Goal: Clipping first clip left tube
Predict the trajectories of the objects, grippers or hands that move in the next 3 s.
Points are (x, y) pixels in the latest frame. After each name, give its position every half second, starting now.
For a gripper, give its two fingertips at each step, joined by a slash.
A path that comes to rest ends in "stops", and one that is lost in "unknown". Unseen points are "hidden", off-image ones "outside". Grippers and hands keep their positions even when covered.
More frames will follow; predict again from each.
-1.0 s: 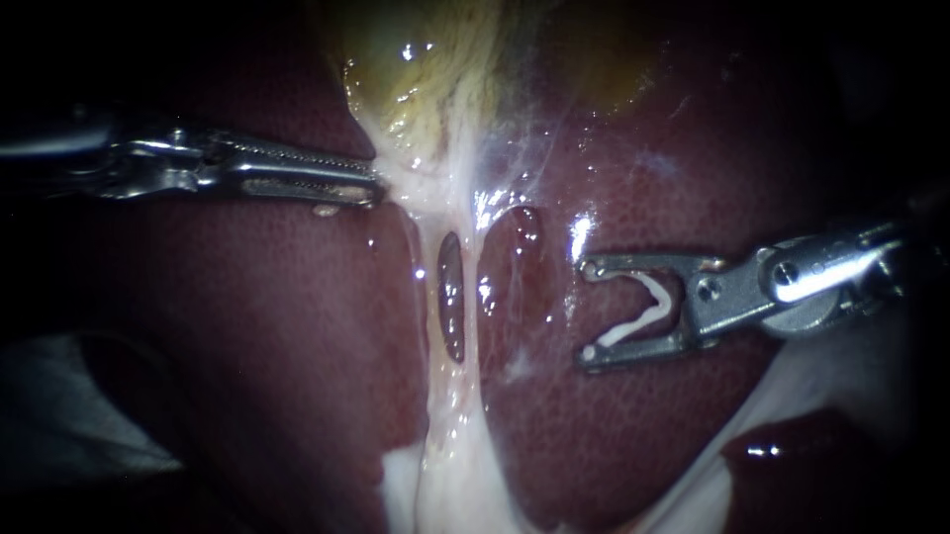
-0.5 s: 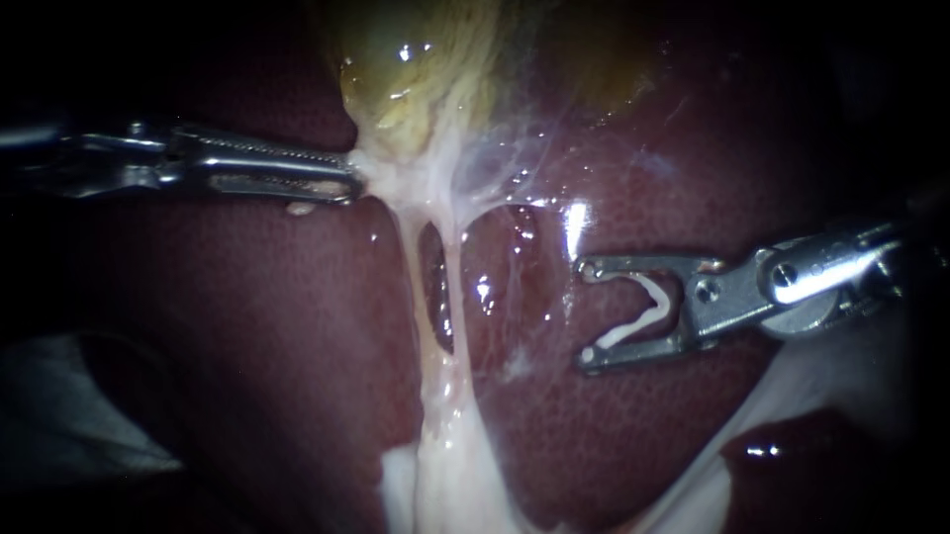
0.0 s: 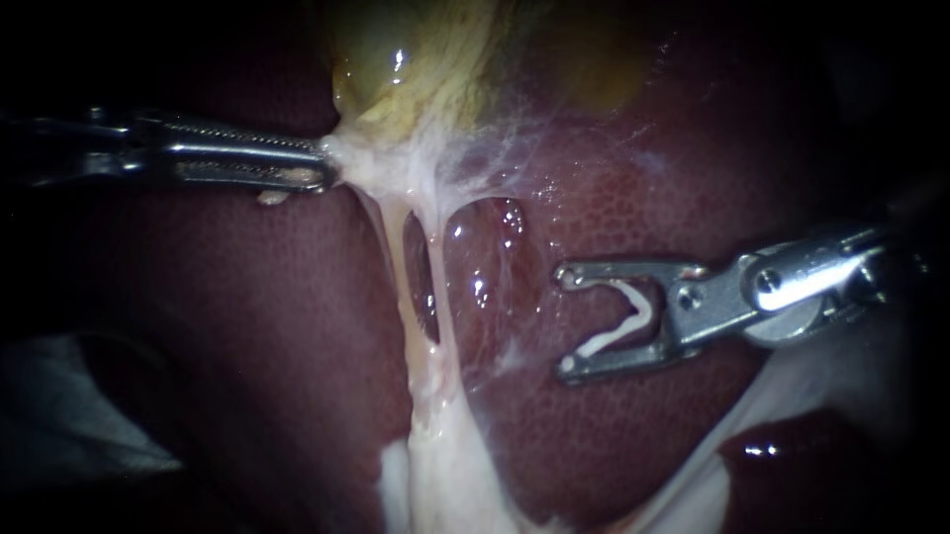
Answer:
white surgical clip: (619, 316) (529, 343) (466, 361) (444, 365) (413, 389) (407, 410) (401, 408)
pale tan tube: (407, 291) (407, 291) (407, 291) (407, 291) (400, 296) (398, 308) (398, 310)
right gripper: (560, 274)/(561, 371) (478, 302)/(471, 393) (418, 321)/(411, 408) (392, 325)/(395, 412) (356, 358)/(363, 441) (348, 394)/(357, 452) (344, 411)/(347, 427)

